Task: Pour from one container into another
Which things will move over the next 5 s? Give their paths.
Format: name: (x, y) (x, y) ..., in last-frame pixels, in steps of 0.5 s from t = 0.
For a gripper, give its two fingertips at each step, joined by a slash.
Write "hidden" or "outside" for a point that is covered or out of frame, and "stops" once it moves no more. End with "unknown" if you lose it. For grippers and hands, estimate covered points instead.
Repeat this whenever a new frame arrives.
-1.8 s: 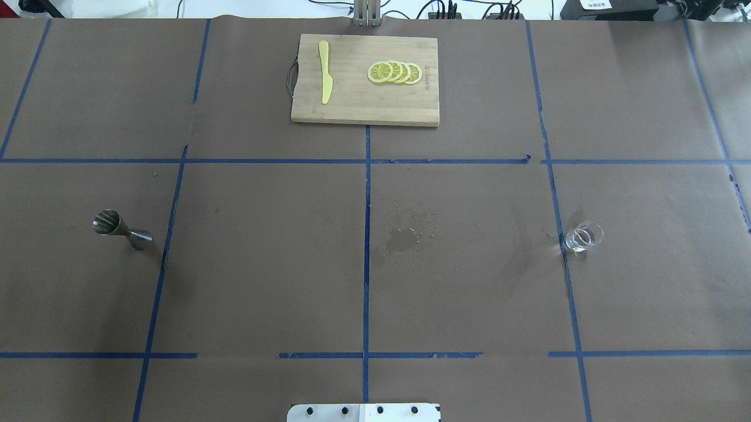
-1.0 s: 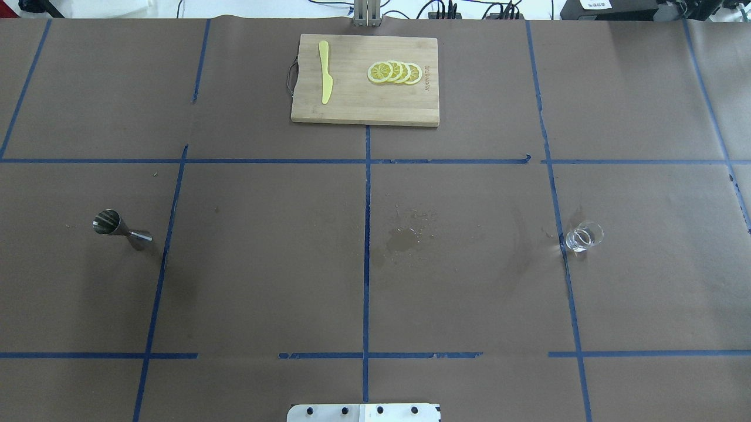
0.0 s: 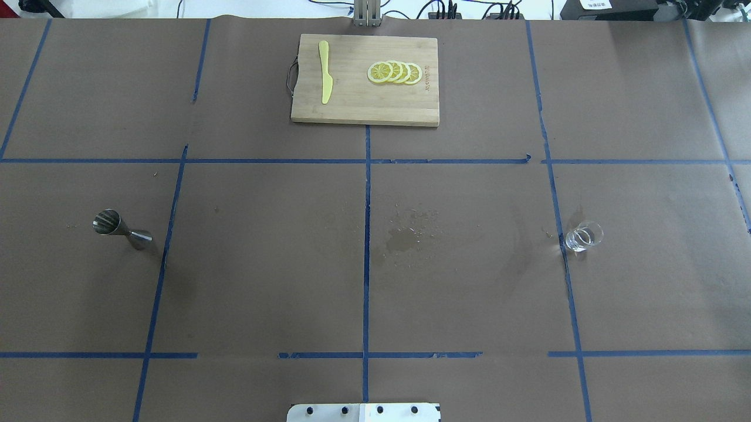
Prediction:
robot's left gripper: outside outside outside/(22, 102) outside/(8, 162) (16, 230)/(65, 219) (34, 260)/(83, 248) (51, 258)/(102, 249) (94, 258)/(141, 250) (105, 259)/(151, 252) (101, 254)/(148, 248) (99, 245)/(146, 239)
robot's right gripper: outside outside outside outside outside outside outside outside outside (701, 166)/(749, 176) (670, 178)/(719, 187)

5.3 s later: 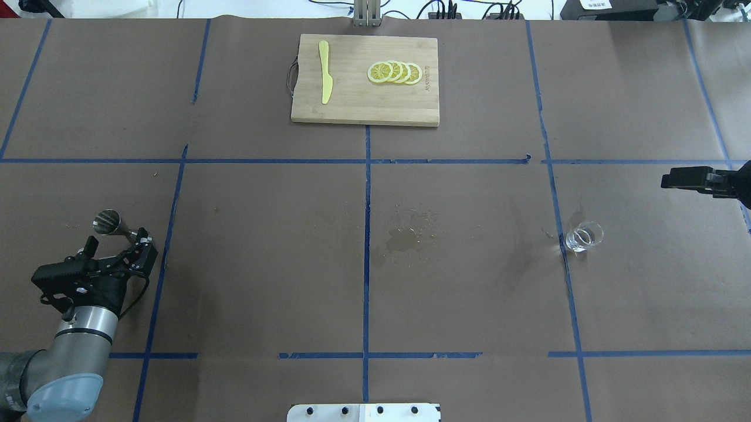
steel jigger: (122, 229) (122, 229) (122, 229) (122, 229) (122, 229) (122, 229) (122, 229) (123, 226) (124, 220) (138, 208) (185, 187)
robot's left gripper: (99, 237)/(145, 230) (112, 227)/(156, 220) (107, 213)/(145, 206) (109, 211)/(144, 205) (108, 211)/(143, 206) (111, 212)/(144, 207) (115, 214)/(146, 209) (121, 213)/(142, 210) (127, 211)/(137, 209) (136, 198)/(146, 196) (200, 174)/(210, 173)
robot's right gripper: (665, 181)/(713, 190) (663, 183)/(711, 192) (660, 185)/(709, 194) (660, 186)/(708, 195) (660, 186)/(709, 195) (661, 187)/(709, 196) (661, 188)/(710, 196) (663, 190)/(712, 198) (653, 196)/(701, 206) (632, 203)/(680, 211) (603, 214)/(651, 220)

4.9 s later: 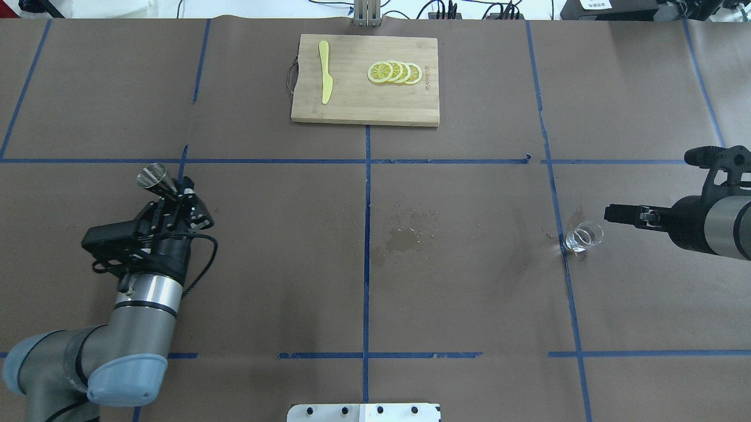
steel jigger: (165, 190) (241, 179) (288, 171) (314, 160) (328, 159) stops
robot's left gripper: (177, 181)/(187, 179) (257, 168)/(268, 167) (301, 168)/(311, 169) (333, 158)/(342, 160) (347, 158)/(356, 161) (346, 156)/(356, 159) (343, 158)/(353, 162) stops
robot's right gripper: (608, 212)/(656, 219) (600, 214)/(648, 221) (599, 213)/(647, 220) (598, 213)/(646, 219) (588, 222)/(635, 227) (584, 246)/(634, 247) (585, 251)/(634, 251) (576, 251)/(623, 250) (566, 249)/(612, 247) (567, 245)/(613, 244) (550, 243)/(595, 243)

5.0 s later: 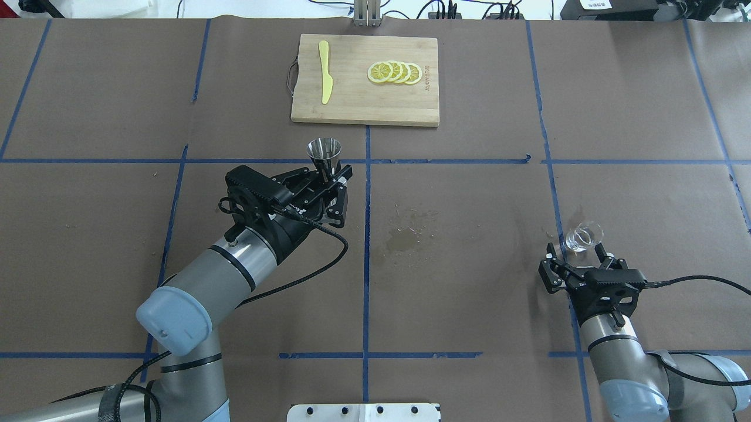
steel jigger: (329, 165) (329, 165) (330, 166) (330, 167) (329, 168) (329, 168) (329, 168) (329, 169) (329, 172) (337, 188) (330, 200)
small clear glass cup: (583, 237) (583, 237) (583, 237) (583, 237) (585, 237) (586, 235) (586, 231) (571, 217) (546, 194) (503, 167) (458, 151)
robot's left gripper: (342, 163)/(352, 168) (343, 164)/(352, 168) (343, 164)/(352, 169) (343, 165)/(352, 169) (343, 165)/(352, 169) (343, 165)/(352, 169) (343, 165)/(352, 169) (342, 165)/(351, 170) (342, 170)/(351, 174) (349, 186)/(357, 191) (342, 198)/(350, 204)
robot's right gripper: (550, 243)/(595, 242) (553, 239)/(598, 239) (559, 231)/(604, 232) (560, 230)/(605, 232) (560, 231)/(603, 233) (569, 227)/(593, 228) (567, 222)/(591, 223) (553, 210)/(579, 207) (527, 188)/(554, 182) (483, 166)/(509, 153) (438, 154)/(464, 137)

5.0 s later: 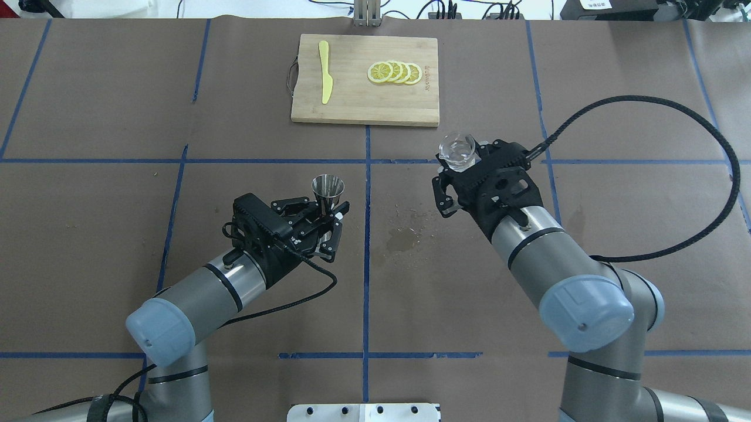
steel jigger: (330, 200) (339, 211) (364, 222) (374, 211) (383, 195) (385, 195) (390, 195) stops
small clear glass cup: (458, 151) (425, 138) (424, 131) (421, 139) (417, 144) (418, 142) (418, 143) (419, 143) (416, 146) stops
robot's left gripper: (342, 198)/(350, 204) (350, 211)/(357, 218) (374, 223)/(382, 230) (384, 210)/(392, 218) (393, 193)/(401, 200) (395, 192)/(403, 199) (400, 193)/(408, 200) stops
robot's right gripper: (437, 153)/(463, 137) (414, 142)/(436, 120) (416, 140)/(436, 116) (414, 148)/(432, 123) (409, 153)/(428, 128) stops

